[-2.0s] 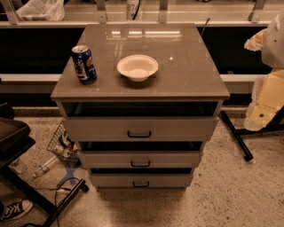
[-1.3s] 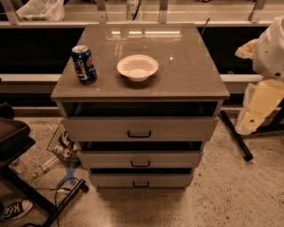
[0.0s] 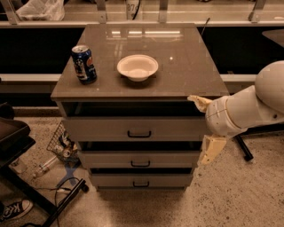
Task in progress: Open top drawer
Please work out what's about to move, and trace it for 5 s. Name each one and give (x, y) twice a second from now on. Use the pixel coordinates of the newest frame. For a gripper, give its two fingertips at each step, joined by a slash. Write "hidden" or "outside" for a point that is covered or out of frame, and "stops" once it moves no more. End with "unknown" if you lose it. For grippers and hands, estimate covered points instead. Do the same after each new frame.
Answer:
gray top drawer: (140, 123) (140, 123) (140, 123) (140, 123) (140, 123) (140, 124) (140, 126) (140, 129) (140, 131) (140, 133) (140, 135)
robot gripper: (189, 98)/(204, 162) (178, 106)/(189, 167) (166, 113)/(174, 164) (166, 108)/(172, 156) (167, 110)/(172, 148) (166, 116)/(170, 140) (167, 121)/(169, 132) (169, 125)/(171, 136) (171, 129)/(173, 140) (173, 132)/(176, 143) (176, 135)/(179, 145)

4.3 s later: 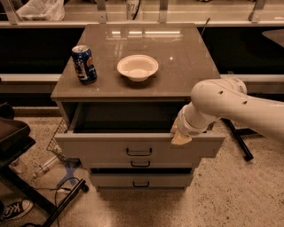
robot gripper: (172, 131)/(174, 142) (175, 134)/(178, 144) (178, 136)/(181, 147) (181, 138)/(184, 148) (182, 128)/(185, 135) (186, 115)/(187, 118) (192, 103)/(193, 106) (194, 107)/(196, 110) (196, 113)/(198, 115) (188, 119)/(190, 122) (179, 125)/(181, 129)

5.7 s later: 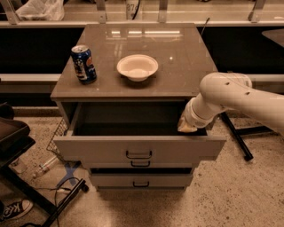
gray top drawer: (139, 134) (140, 139) (139, 141) (139, 141) (139, 141) (139, 144) (139, 150) (139, 157) (139, 164) (139, 165) (139, 171)
robot gripper: (178, 127)/(180, 131) (187, 136)/(189, 140) (192, 140)/(195, 144) (194, 143)/(196, 146) (183, 142)/(185, 146) (179, 145)/(181, 148) (186, 152)/(189, 156) (193, 165)/(196, 169) (195, 168)/(198, 173) (196, 162)/(199, 178) (198, 144)/(204, 195)

